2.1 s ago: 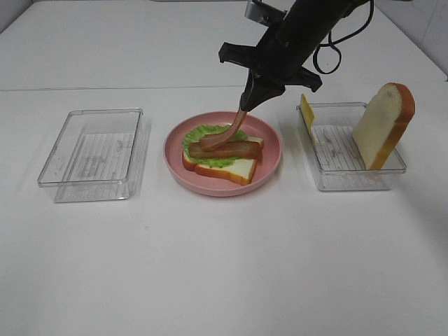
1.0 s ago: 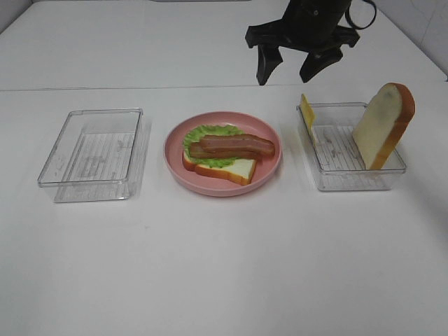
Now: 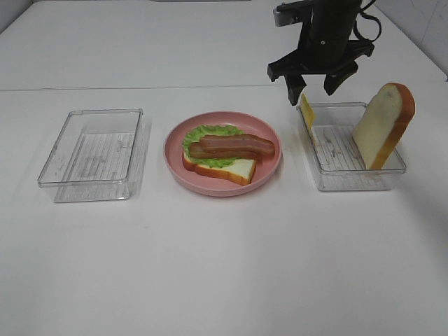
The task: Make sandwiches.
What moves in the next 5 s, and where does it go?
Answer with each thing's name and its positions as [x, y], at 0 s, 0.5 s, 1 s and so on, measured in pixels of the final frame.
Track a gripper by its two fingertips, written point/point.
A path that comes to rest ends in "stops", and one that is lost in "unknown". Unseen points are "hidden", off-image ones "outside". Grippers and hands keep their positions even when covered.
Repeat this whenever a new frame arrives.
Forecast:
yellow cheese slice: [308, 118] [308, 118] [309, 120] [307, 102] [261, 94] [216, 113] [209, 122] [194, 108] [198, 115] [211, 132] [217, 140]
black robot gripper: [293, 105]/[329, 95] [299, 110]/[324, 106] [304, 115]/[316, 112] [303, 96]/[308, 94] [259, 84]/[263, 82] [214, 102]/[218, 101] [205, 112]/[209, 112] [190, 101]/[194, 102] [197, 107]/[201, 109] [215, 122]/[219, 123] [216, 117]/[245, 121]

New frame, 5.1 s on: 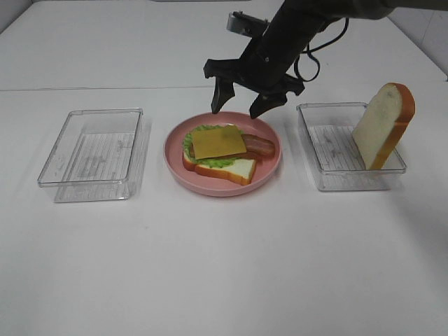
white bread slice: [384, 126] [384, 126] [384, 126] [381, 122] [374, 110] [366, 97] [322, 96] [247, 104] [204, 113] [209, 126] [215, 134]
black robot gripper: [214, 113]/[253, 118] [287, 48]/[332, 43] [346, 60]/[393, 58] [383, 72]/[428, 72] [378, 72]/[412, 71] [373, 73]/[396, 71] [332, 79]/[349, 79] [261, 88]/[276, 93] [220, 99]/[234, 107] [224, 113]/[238, 121] [225, 118]/[252, 133]

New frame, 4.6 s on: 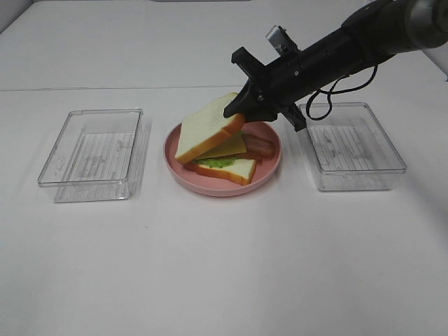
white bread slice: [210, 128] [216, 135] [219, 139] stops
black robot gripper: [225, 116]/[239, 123] [227, 116]/[256, 132] [242, 107]/[282, 123] [299, 99]/[348, 101] [370, 130]/[434, 126] outside outside outside outside outside outside

